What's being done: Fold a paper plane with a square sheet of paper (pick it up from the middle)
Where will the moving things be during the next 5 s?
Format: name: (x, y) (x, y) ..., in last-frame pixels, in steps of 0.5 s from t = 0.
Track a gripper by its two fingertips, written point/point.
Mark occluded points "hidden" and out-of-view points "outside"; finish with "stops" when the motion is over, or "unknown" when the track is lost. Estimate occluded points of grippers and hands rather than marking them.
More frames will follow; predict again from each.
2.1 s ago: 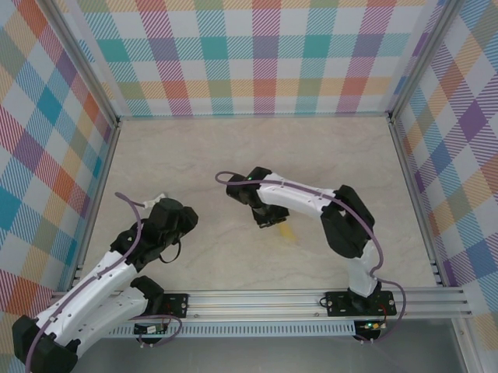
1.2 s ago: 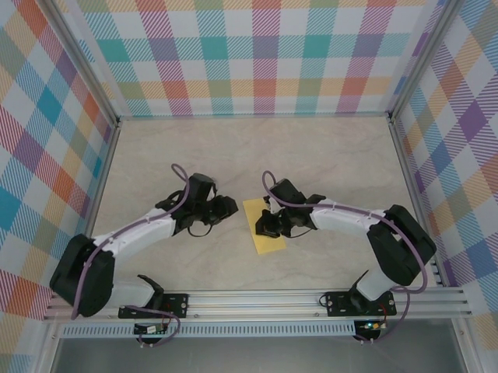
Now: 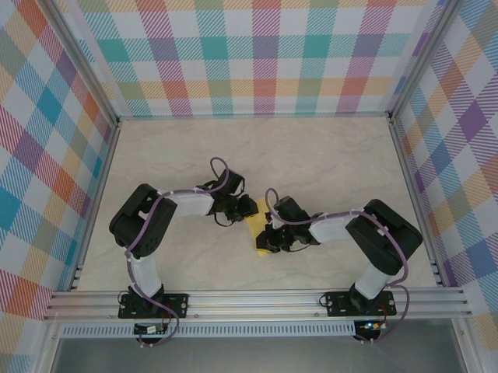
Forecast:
robot's left gripper: (252, 214)/(256, 212) (253, 212)/(257, 210) (248, 207)/(254, 205) stops
robot's right gripper: (255, 248)/(256, 248) (265, 253)/(267, 254) (285, 235)/(294, 239) (277, 232)/(287, 237) (276, 235)/(287, 240) (274, 234)/(283, 238) (275, 227)/(285, 231) (273, 224)/(284, 227) (270, 225)/(280, 228) (264, 220)/(275, 224) (263, 211)/(275, 216)

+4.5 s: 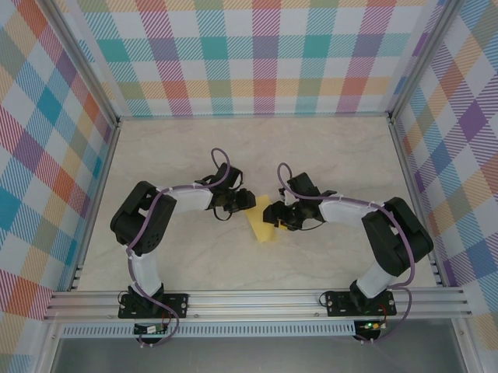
robot's left gripper: (247, 206)/(253, 204) (247, 206)/(253, 204) (247, 206)/(253, 205) (244, 211)/(251, 209) (241, 222)/(249, 219) (249, 229)/(256, 227) (252, 225)/(257, 224) (252, 224)/(257, 224) (246, 215)/(257, 216) (252, 246)/(264, 258) (258, 246)/(268, 257)
robot's right gripper: (264, 221)/(275, 225) (263, 212)/(275, 216) (268, 218)/(277, 222) (274, 228)/(275, 229) (272, 236)/(272, 236) (268, 237)/(272, 240) (265, 230)/(272, 234) (267, 226)/(272, 229) stops

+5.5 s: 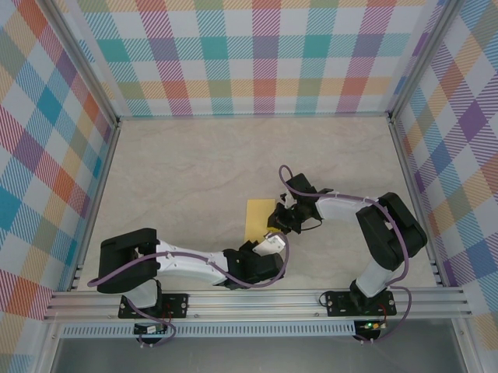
robot's right gripper: (268, 228)/(269, 229) (268, 229)/(270, 230) (268, 229)/(270, 230) (268, 229)/(272, 231) (277, 217)/(285, 221) (268, 215)/(270, 216) (265, 215)/(267, 215) stops

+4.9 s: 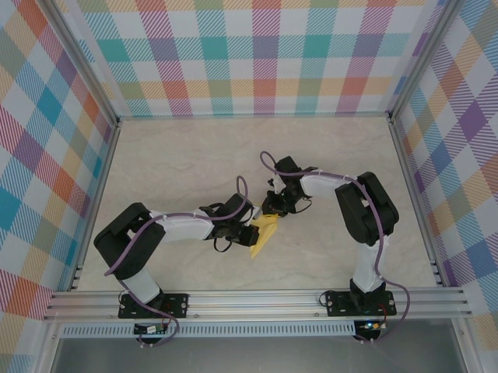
robot's right gripper: (264, 215)/(267, 216) (271, 205)/(277, 207) (277, 236)/(278, 237) (256, 254)/(257, 254) (255, 254)/(255, 254) (255, 254)/(255, 254) (259, 241)/(259, 241) stops

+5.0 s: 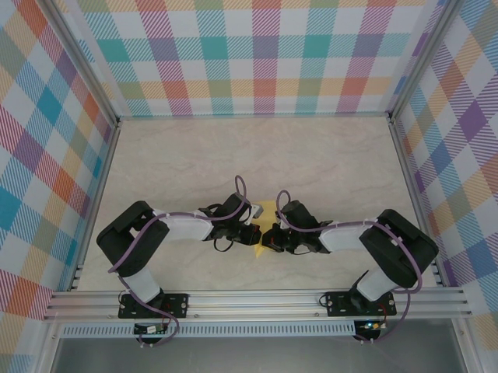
robot's left gripper: (259, 239)/(259, 239) (259, 239)/(259, 239) (259, 239)/(259, 239) (259, 239)/(259, 239) (259, 239)/(259, 239) (259, 239)/(259, 239) (259, 239)/(259, 239) (260, 239)/(260, 239) (259, 239)/(259, 239) (255, 237)/(259, 238) (245, 229)/(250, 229)
robot's right gripper: (261, 244)/(261, 244) (261, 245)/(261, 245) (267, 235)/(267, 235) (267, 236)/(267, 236) (271, 227)/(271, 227) (272, 231)/(272, 231) (273, 220)/(273, 220) (276, 226)/(276, 226) (275, 221)/(275, 221) (276, 225)/(276, 225) (277, 228)/(278, 228)

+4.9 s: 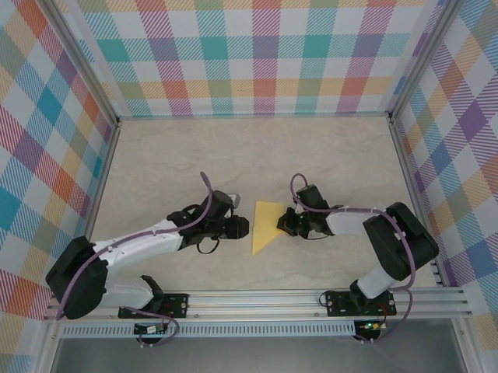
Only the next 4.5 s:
robot's left gripper: (240, 227)/(247, 228) (258, 242)/(261, 241) (260, 248)/(261, 248) (256, 243)/(261, 243) (259, 244)/(263, 245) (258, 249)/(259, 249) (259, 249)/(259, 249) (254, 248)/(255, 248) (261, 246)/(262, 246) (258, 250)/(259, 250)
robot's right gripper: (277, 228)/(278, 228) (278, 228)/(278, 228) (270, 225)/(270, 225) (266, 235)/(267, 235) (267, 235)/(268, 235) (267, 234)/(267, 235) (264, 242)/(264, 242) stops

